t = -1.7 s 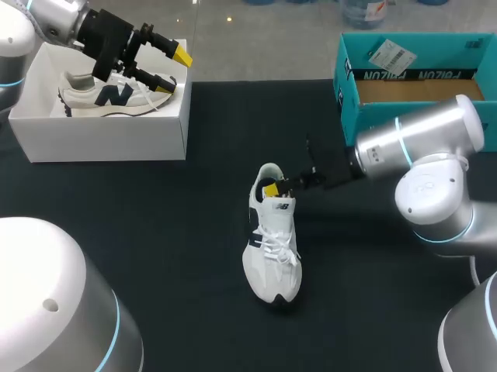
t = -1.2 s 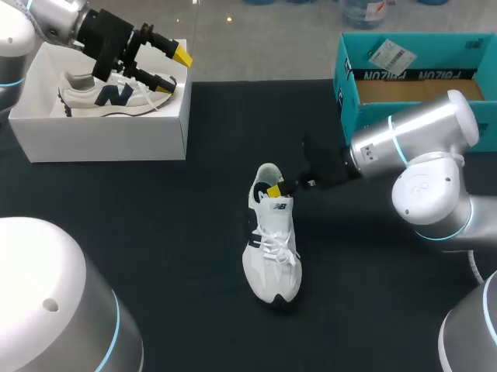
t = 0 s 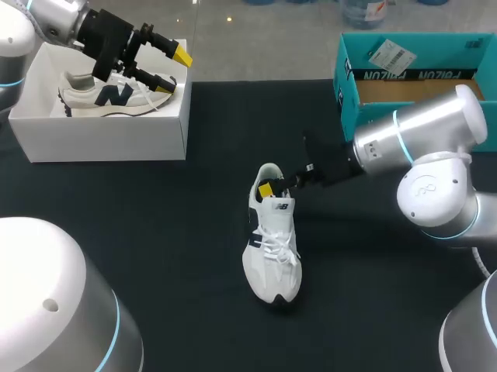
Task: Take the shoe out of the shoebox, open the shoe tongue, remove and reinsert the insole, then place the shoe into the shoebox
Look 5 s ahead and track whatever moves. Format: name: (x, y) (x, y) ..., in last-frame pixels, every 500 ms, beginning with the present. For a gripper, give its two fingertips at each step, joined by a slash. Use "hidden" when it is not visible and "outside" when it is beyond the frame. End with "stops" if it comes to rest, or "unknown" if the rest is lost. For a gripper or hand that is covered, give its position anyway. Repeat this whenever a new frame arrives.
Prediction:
robot's right gripper: (261, 193)/(279, 187) (262, 181)/(283, 178) (274, 158)/(289, 164) (279, 155)/(279, 155) (278, 165)/(278, 165) (273, 174)/(273, 174) (271, 186)/(271, 186) (270, 190)/(270, 190) (270, 198)/(270, 198) (268, 206)/(268, 206) (261, 204)/(261, 204)

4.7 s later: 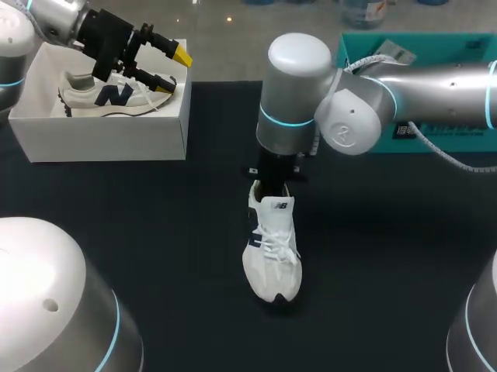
robot's right gripper: (266, 204)/(266, 204) (261, 206)/(261, 206) (264, 208)/(264, 208) (274, 213)/(274, 213) (273, 211)/(273, 211) (276, 208)/(276, 208) (271, 210)/(271, 210) (267, 206)/(267, 206) (270, 208)/(270, 208) (269, 211)/(269, 211) (275, 212)/(275, 212)

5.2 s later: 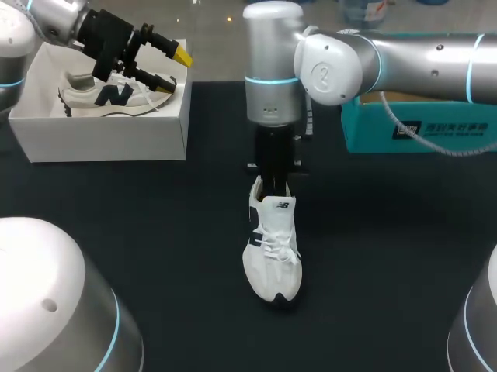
robot's right gripper: (274, 216)/(274, 216) (262, 219)/(285, 221) (253, 220)/(293, 223) (258, 211)/(298, 215) (257, 209)/(298, 213) (260, 205)/(301, 211) (261, 220)/(290, 224) (282, 223)/(282, 223) (283, 220)/(283, 220) (280, 220)/(280, 220) (296, 223)/(296, 223)

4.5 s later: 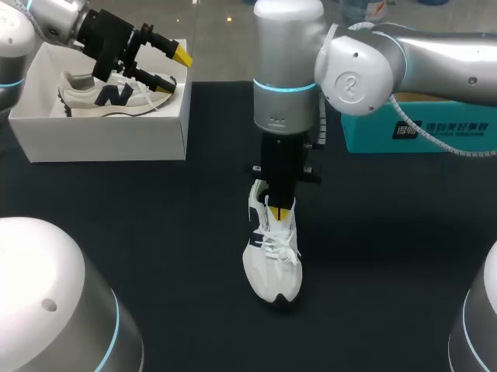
robot's right gripper: (280, 220)/(280, 220) (296, 223)/(296, 223) (292, 216)/(292, 216) (282, 213)/(282, 213) (279, 213)/(279, 213) (276, 216)/(276, 216) (276, 215)/(276, 215) (275, 214)/(275, 214) (273, 208)/(273, 208) (277, 205)/(277, 205) (278, 185)/(278, 185)

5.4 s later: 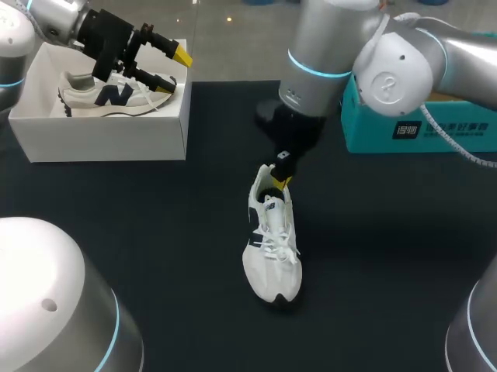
white sneaker: (273, 236) (273, 236) (273, 236) (273, 236) (273, 236) (272, 236) (271, 232) (270, 229) (277, 216) (295, 190) (317, 143)
robot's right gripper: (279, 188)/(279, 188) (281, 177)/(281, 177) (277, 175)/(277, 175) (280, 170)/(281, 159) (275, 170)/(277, 143) (271, 179)/(273, 153) (268, 189)/(270, 164) (270, 185)/(271, 175) (270, 179)/(270, 175) (290, 149)/(291, 145) (311, 94)/(311, 90)

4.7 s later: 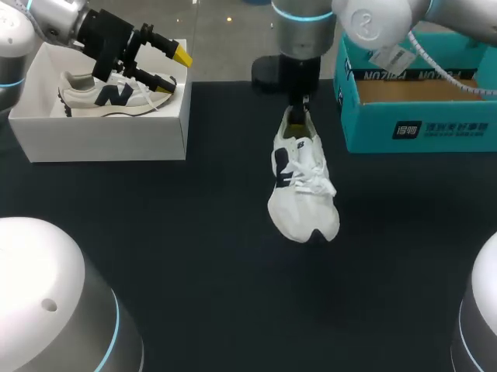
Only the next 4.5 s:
white sneaker: (302, 179) (326, 119) (329, 95) (328, 95) (328, 95) (363, 92) (433, 83) (473, 74) (474, 75) (495, 73)
robot's right gripper: (297, 128)/(297, 125) (316, 67)/(315, 63) (317, 44)/(317, 40) (317, 44)/(316, 40) (317, 44)/(317, 40) (353, 36)/(353, 32) (417, 27)/(417, 23) (451, 23)/(450, 19) (452, 23)/(451, 20) (494, 18)/(494, 14)

